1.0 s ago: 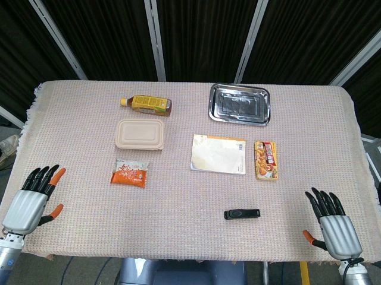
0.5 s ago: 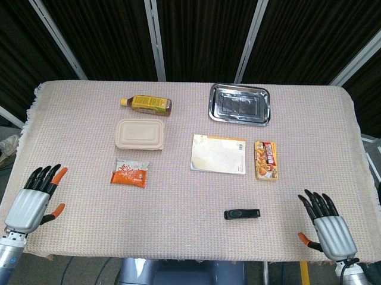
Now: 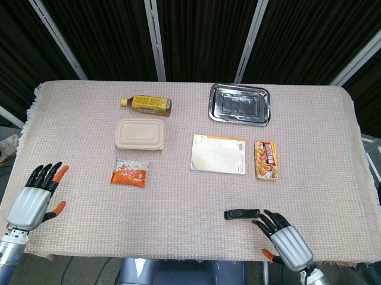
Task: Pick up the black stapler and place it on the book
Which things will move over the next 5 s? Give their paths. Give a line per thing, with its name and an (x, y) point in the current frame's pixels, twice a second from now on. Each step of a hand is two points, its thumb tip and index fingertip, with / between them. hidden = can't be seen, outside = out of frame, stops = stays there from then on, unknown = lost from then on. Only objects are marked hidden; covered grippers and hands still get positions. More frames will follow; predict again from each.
black stapler: (242, 214) (242, 214) (242, 214) (242, 214) (243, 211) (242, 208) (231, 197) (213, 176) (211, 156) (213, 146) (217, 152)
left robot hand: (65, 202)/(68, 166) (63, 199)/(65, 163) (63, 197)/(65, 161) (63, 197)/(65, 161) (63, 197)/(65, 162) (63, 197)/(66, 162) (61, 196)/(63, 161) (59, 192)/(60, 157) (60, 191)/(61, 156) (64, 190)/(65, 156) (66, 191)/(68, 157)
right robot hand: (263, 250)/(252, 221) (245, 234)/(233, 207) (234, 227)/(224, 205) (236, 220)/(229, 205) (239, 216)/(235, 204) (238, 213)/(234, 201) (227, 202)/(223, 191) (210, 181)/(203, 170) (207, 160)/(201, 149) (209, 150)/(204, 139) (213, 155)/(206, 141)

